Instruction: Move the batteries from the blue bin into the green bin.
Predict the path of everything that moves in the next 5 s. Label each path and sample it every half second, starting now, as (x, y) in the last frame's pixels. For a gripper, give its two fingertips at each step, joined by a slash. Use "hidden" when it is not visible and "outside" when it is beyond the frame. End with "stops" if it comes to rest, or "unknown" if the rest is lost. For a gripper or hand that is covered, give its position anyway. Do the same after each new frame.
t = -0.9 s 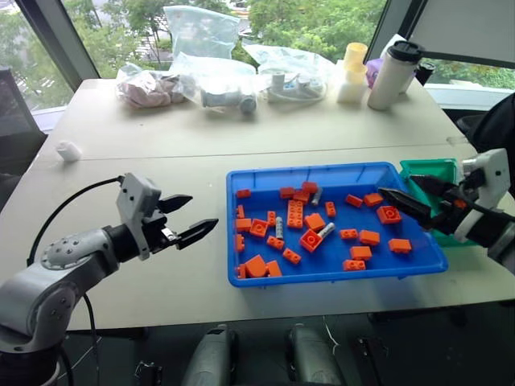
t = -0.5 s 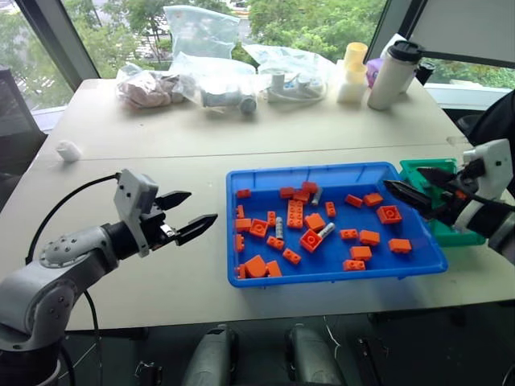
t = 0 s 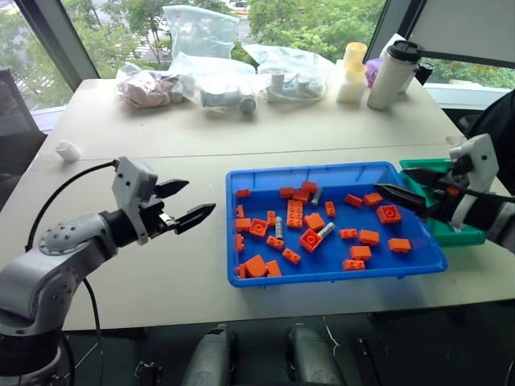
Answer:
gray battery: (278, 228) (278, 228) (278, 228) (276, 227) (279, 215) (377, 189) (453, 171) hidden hidden hidden hidden
left gripper: (190, 182)/(216, 204) (212, 211)/(219, 253) (215, 213)/(224, 255) (217, 214)/(227, 256) (220, 213)/(230, 255) (244, 186)/(258, 223) (263, 166)/(279, 200) (252, 184)/(260, 225) (244, 202)/(246, 248) (244, 206)/(247, 254) (244, 211)/(247, 260)
right gripper: (402, 170)/(373, 185) (302, 190)/(298, 224) (285, 201)/(284, 234) (276, 209)/(278, 239) (281, 203)/(283, 227) (380, 182)/(371, 198) (445, 168)/(428, 181) (386, 175)/(373, 199) (333, 189)/(325, 224) (328, 209)/(324, 231) (322, 229)/(323, 238)

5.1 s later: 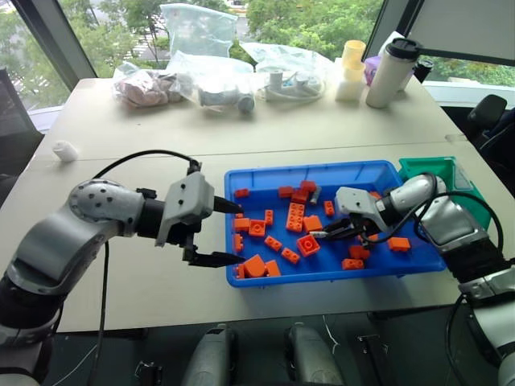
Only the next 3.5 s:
gray battery: (319, 234) (406, 182) (442, 176) (435, 193) hidden hidden hidden (435, 193)
gray battery: (316, 195) (316, 195) (316, 195) (316, 195) (316, 195) (316, 195) (315, 194) (416, 141)
left gripper: (244, 211)/(246, 260) (266, 173)/(278, 216) (277, 156)/(291, 196) (270, 159)/(285, 199) (241, 181)/(248, 225) (238, 179)/(249, 223) (239, 178)/(249, 221) (259, 162)/(274, 203)
right gripper: (322, 229)/(323, 238) (410, 182)/(404, 189) (453, 162)/(435, 171) (458, 140)/(422, 155) (332, 177)/(311, 198) (321, 184)/(304, 203) (317, 186)/(308, 202) (422, 136)/(397, 148)

